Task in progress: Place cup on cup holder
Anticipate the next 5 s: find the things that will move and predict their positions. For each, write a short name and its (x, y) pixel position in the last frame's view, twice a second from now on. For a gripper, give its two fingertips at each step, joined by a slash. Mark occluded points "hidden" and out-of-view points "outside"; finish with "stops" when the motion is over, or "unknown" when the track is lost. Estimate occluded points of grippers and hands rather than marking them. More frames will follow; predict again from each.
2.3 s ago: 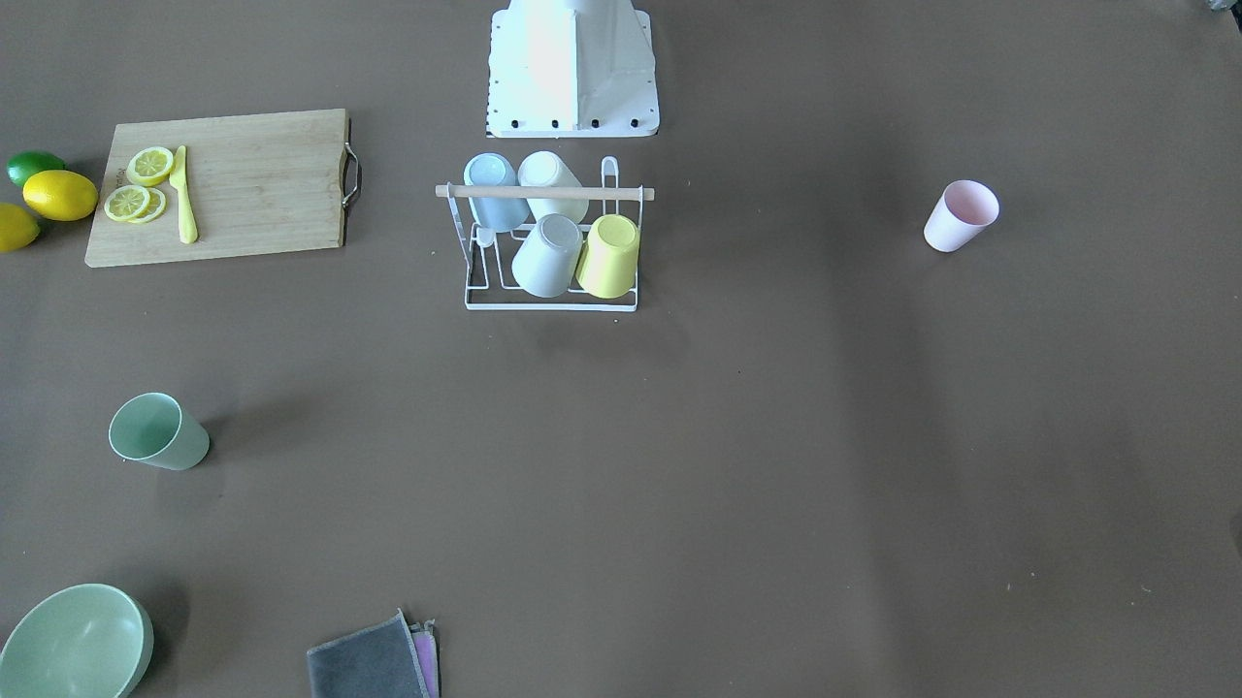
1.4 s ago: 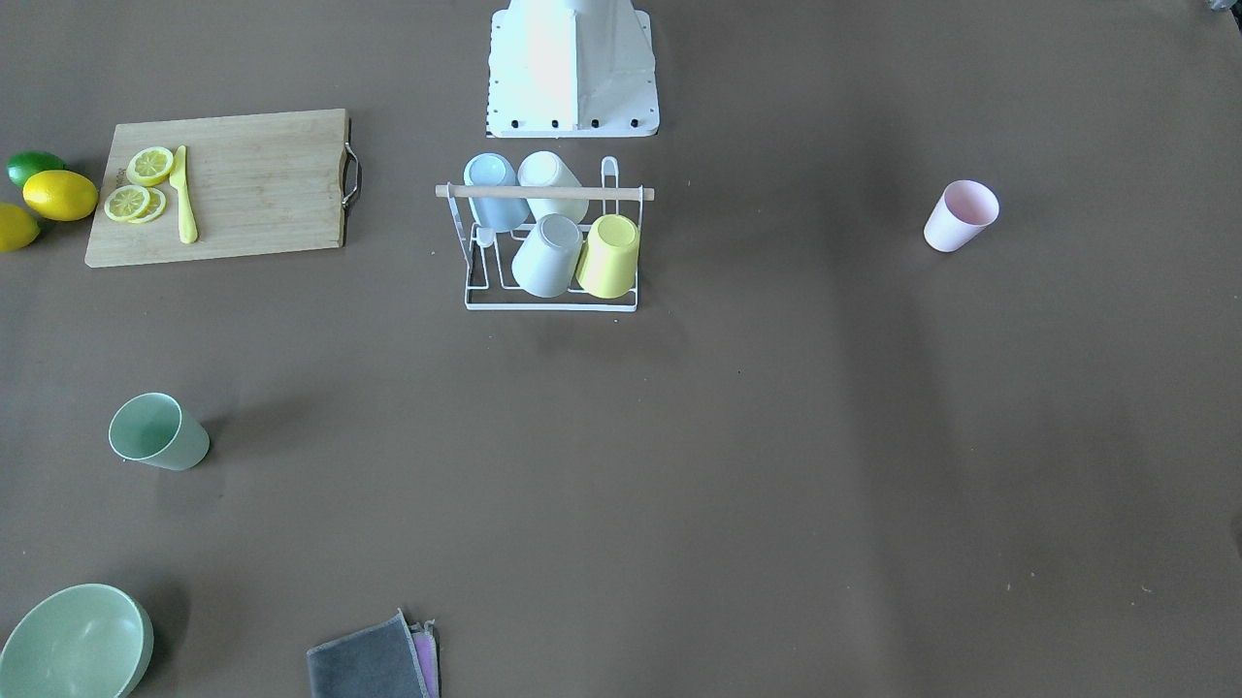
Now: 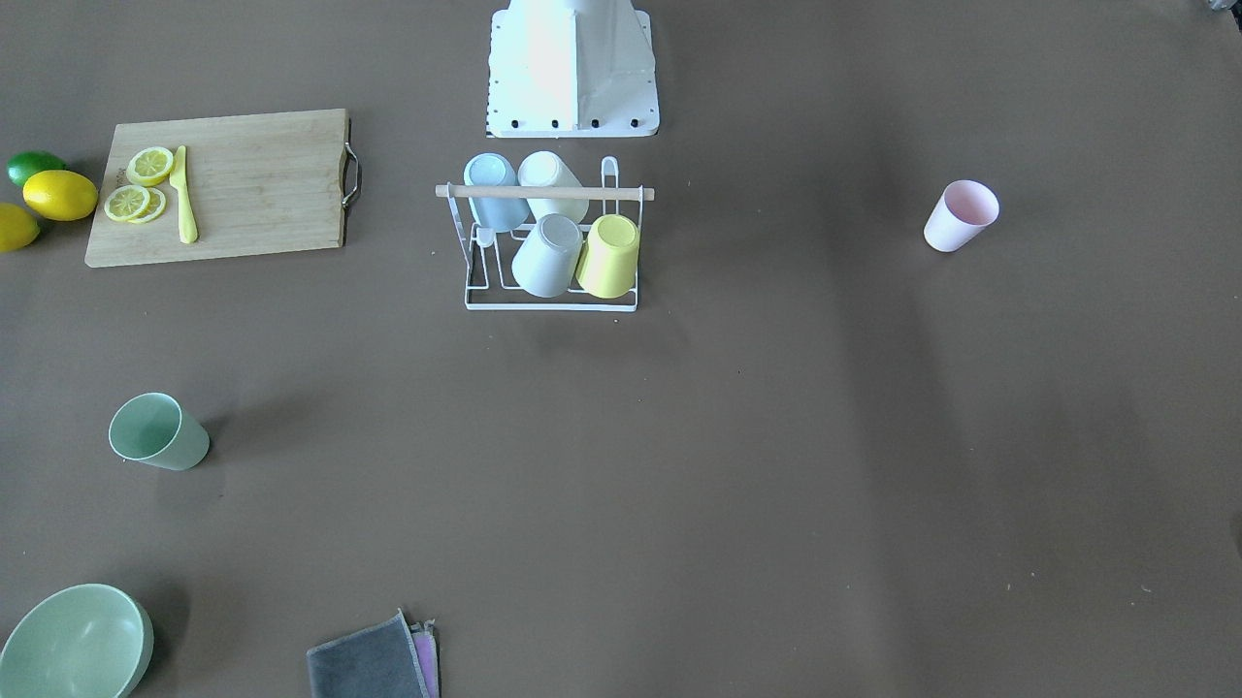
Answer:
robot's left gripper: outside outside outside outside outside/(1201, 246) (1191, 286)/(1105, 249) (1033, 265)/(979, 219) (974, 252)/(934, 205) (954, 242)/(921, 194) (970, 238)/(938, 191) (982, 239)/(950, 193)
robot's right gripper: outside outside outside outside outside outside (104, 379)/(11, 411) (174, 379)/(86, 418) (180, 378)/(95, 419) (187, 402)/(105, 456) (196, 407)/(118, 466)

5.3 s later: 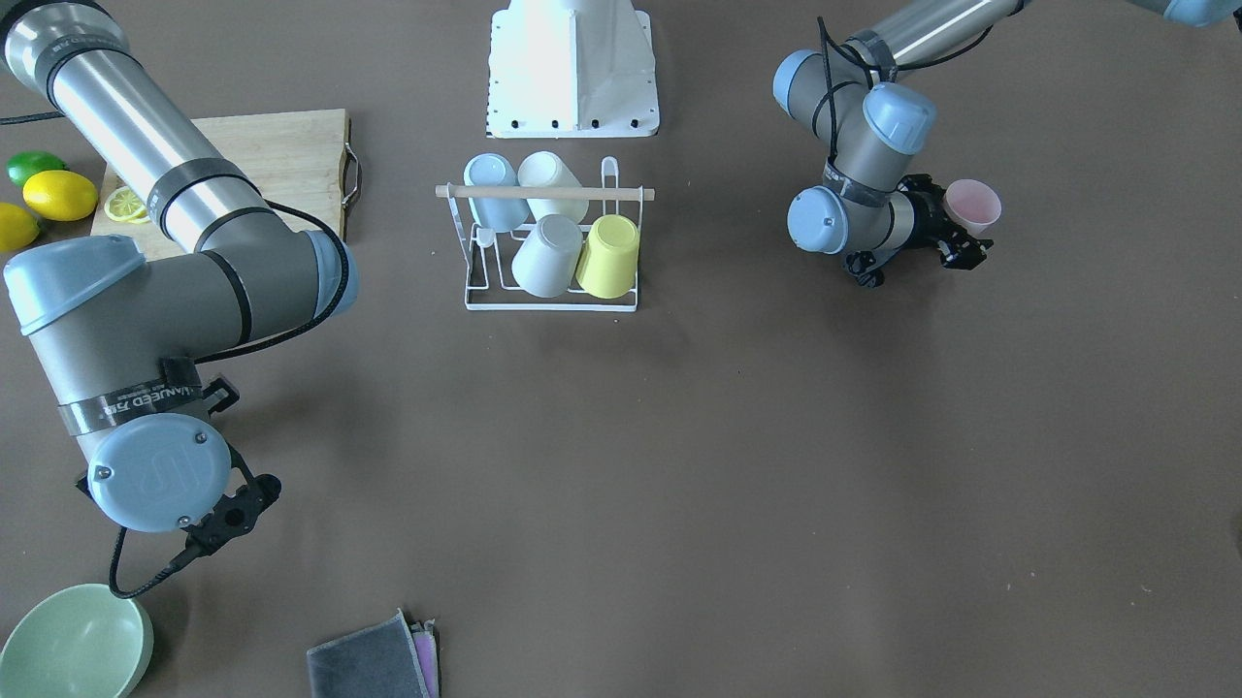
pink cup: (963, 215) (967, 214) (971, 212) (983, 216) (1013, 231) (1044, 247) (1053, 276) (1044, 317) (1017, 351) (959, 373) (892, 370)
robot's left gripper: (987, 240)/(955, 194) (995, 237)/(962, 193) (1000, 236)/(967, 193) (993, 230)/(966, 196) (1000, 233)/(973, 199) (1059, 256)/(1029, 217) (1098, 300)/(1057, 261) (1100, 342)/(1051, 306) (1061, 388)/(1008, 356) (996, 436)/(942, 404) (928, 428)/(873, 396)
robot's right gripper: (198, 400)/(123, 456) (197, 401)/(128, 458) (191, 417)/(134, 485) (200, 413)/(151, 481) (197, 409)/(148, 477) (195, 406)/(146, 472) (191, 404)/(142, 469) (194, 401)/(146, 466) (196, 399)/(153, 460) (187, 405)/(155, 455) (195, 398)/(165, 451)

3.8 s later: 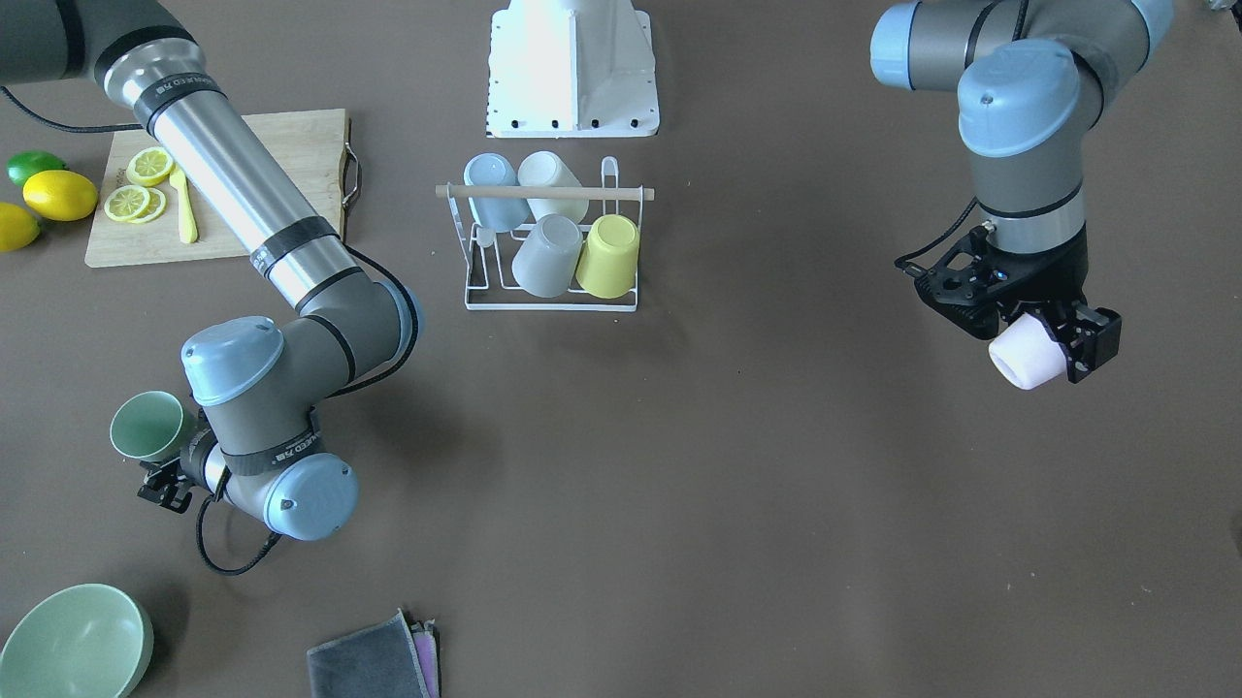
pink cup: (1038, 343) (980, 365) (923, 388) (822, 295) (711, 178) (611, 72) (609, 78) (608, 83) (610, 101) (607, 120) (604, 133)
mint green cup: (159, 429) (161, 425) (163, 421) (190, 427) (224, 434) (258, 438) (294, 418) (330, 397) (405, 343) (433, 288) (439, 250)
robot's left gripper: (1078, 375)/(1027, 342) (1021, 417)/(967, 385) (951, 442)/(898, 410) (877, 385)/(822, 351) (723, 235)/(684, 195) (586, 110)/(568, 65) (571, 92)/(560, 49) (585, 112)/(576, 77) (592, 126)/(583, 93) (590, 150)/(581, 117) (584, 159)/(576, 125)
robot's right gripper: (197, 399)/(151, 463) (188, 403)/(154, 456) (192, 404)/(161, 456) (207, 386)/(176, 439) (226, 391)/(191, 447) (282, 410)/(244, 469) (317, 401)/(276, 462) (356, 375)/(315, 438) (453, 317)/(421, 379) (465, 259)/(441, 319) (448, 217)/(430, 273)

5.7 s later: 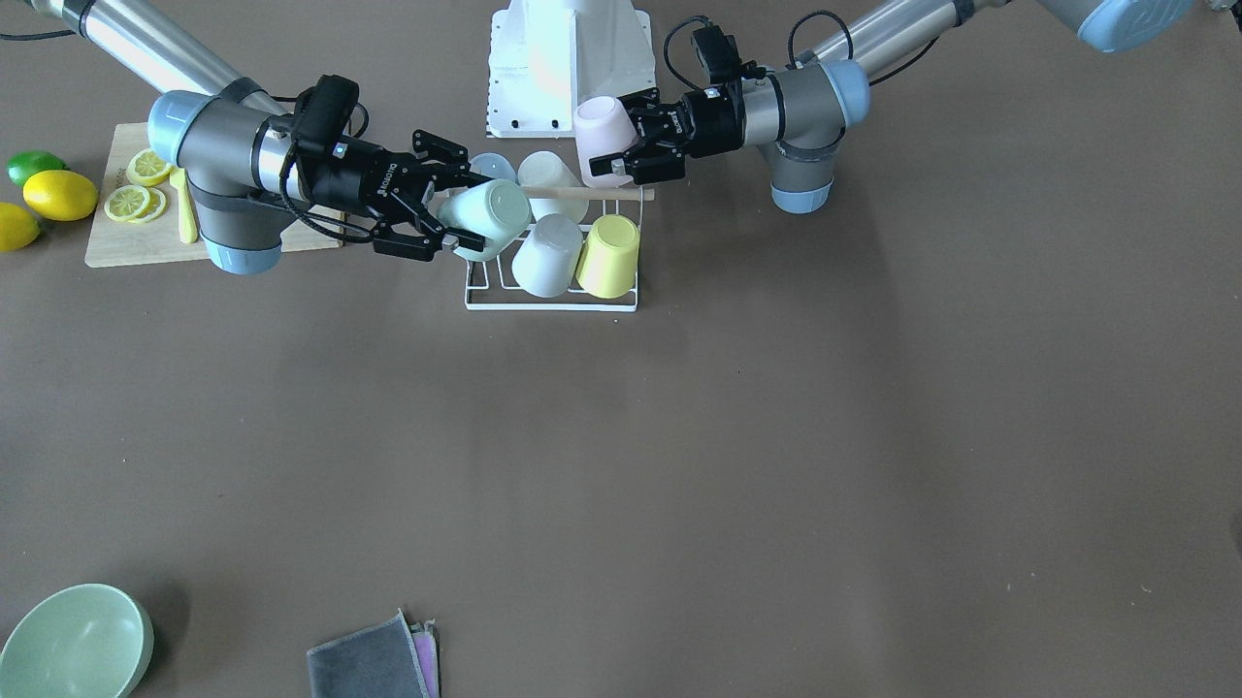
pink cup: (605, 142) (607, 157) (608, 173) (609, 188) stops
mint green cup: (485, 219) (485, 218) (484, 218) (483, 217) (481, 237) (482, 254) stops
robot's left gripper: (587, 168)/(578, 135) (586, 171)/(578, 138) (583, 173)/(575, 140) (588, 177)/(577, 133) (588, 177)/(576, 132) (581, 171)/(569, 126) (603, 195)/(585, 149) (698, 278)/(667, 231) (865, 329)/(813, 284) (1016, 317)/(945, 281) (1150, 295)/(1066, 270)
robot's right gripper: (505, 193)/(487, 242) (507, 188)/(488, 236) (505, 189)/(485, 235) (504, 192)/(484, 238) (501, 192)/(482, 238) (493, 179)/(466, 241) (469, 185)/(443, 247) (355, 229)/(333, 298) (205, 294)/(164, 364) (76, 368)/(7, 416) outside

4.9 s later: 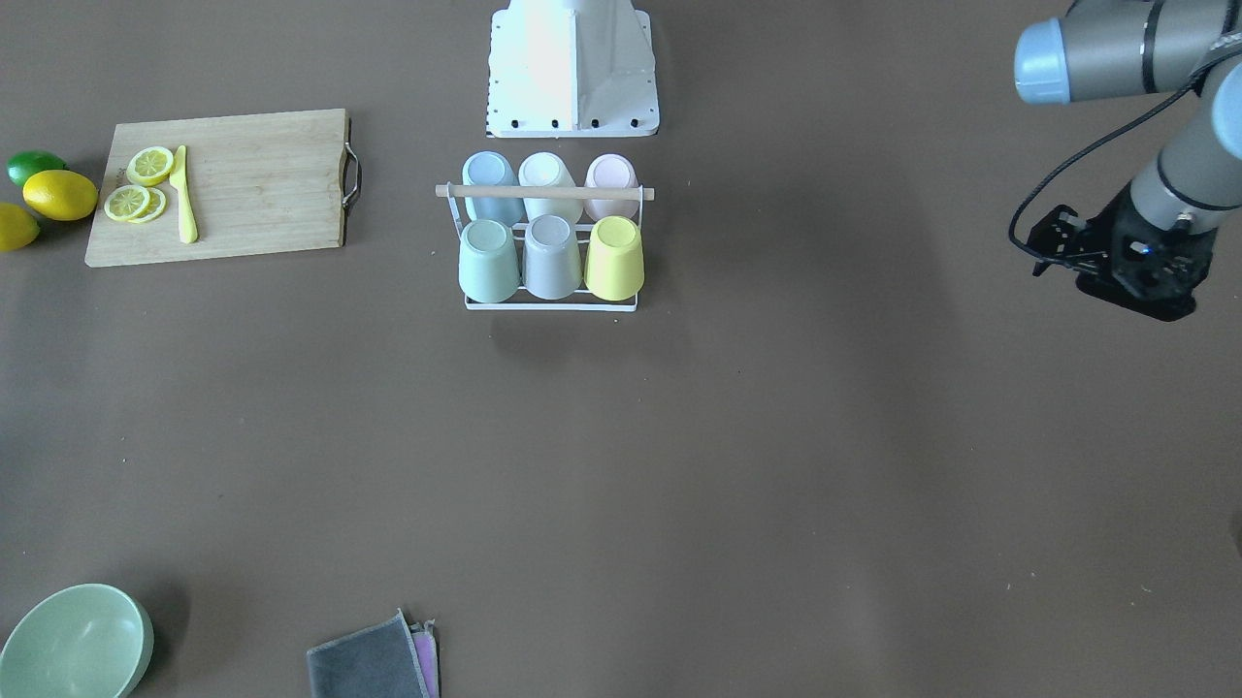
robot's left gripper: (1121, 298)/(1041, 269) outside/(1181, 265) outside outside outside outside stops

